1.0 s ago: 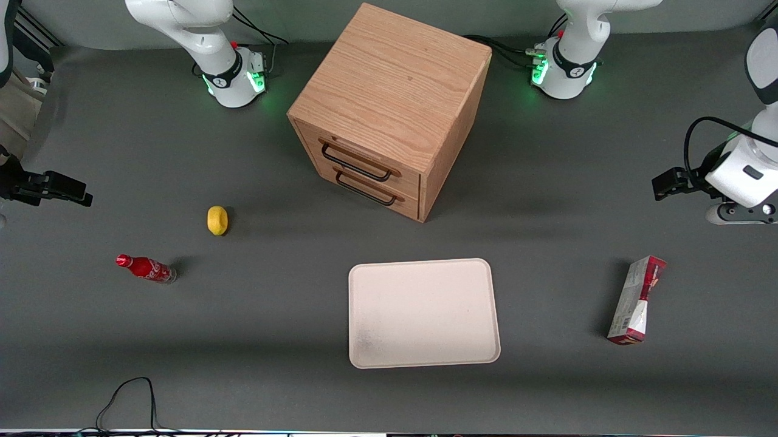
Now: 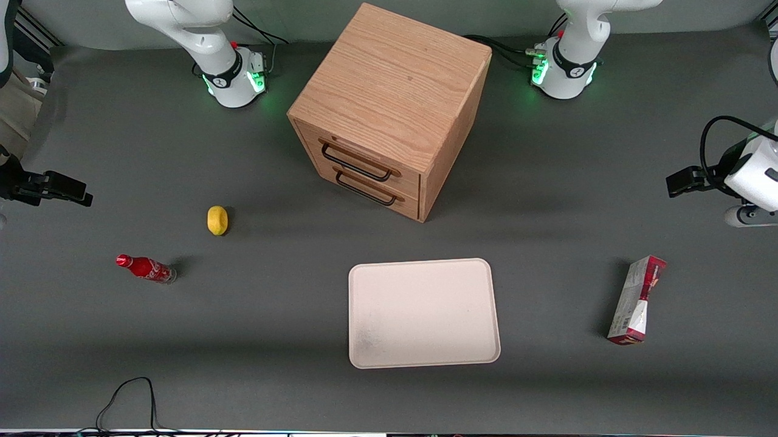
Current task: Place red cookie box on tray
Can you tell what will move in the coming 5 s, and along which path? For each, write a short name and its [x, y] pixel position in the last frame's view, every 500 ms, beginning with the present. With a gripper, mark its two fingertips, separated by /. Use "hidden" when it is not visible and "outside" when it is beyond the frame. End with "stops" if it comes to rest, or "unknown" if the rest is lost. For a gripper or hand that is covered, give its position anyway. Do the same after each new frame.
gripper: [670, 193]/[723, 190] [684, 198]/[739, 194] [688, 220]/[740, 233] [707, 255]/[756, 278] [690, 273]/[736, 295] [647, 289]/[683, 310] [630, 289]/[664, 310] [626, 289]/[659, 309] [627, 292]/[652, 309] [639, 301]/[640, 301] [651, 293]/[652, 293]

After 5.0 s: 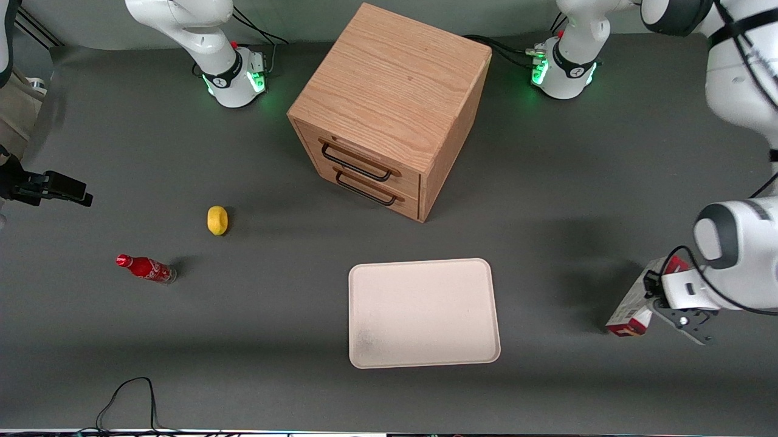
red cookie box: [643, 297] [636, 276] [628, 254] [605, 247] [528, 285] [497, 307] [486, 313] stops
gripper: [647, 296]/[648, 296] [719, 244]/[720, 245] [729, 237]/[730, 237] [587, 244]/[589, 244] [520, 288]/[521, 288] [493, 312]/[494, 312] [482, 314]/[484, 314] [482, 314]/[484, 313] [473, 314]/[495, 312] [471, 316]/[507, 312] [534, 296]/[578, 290]

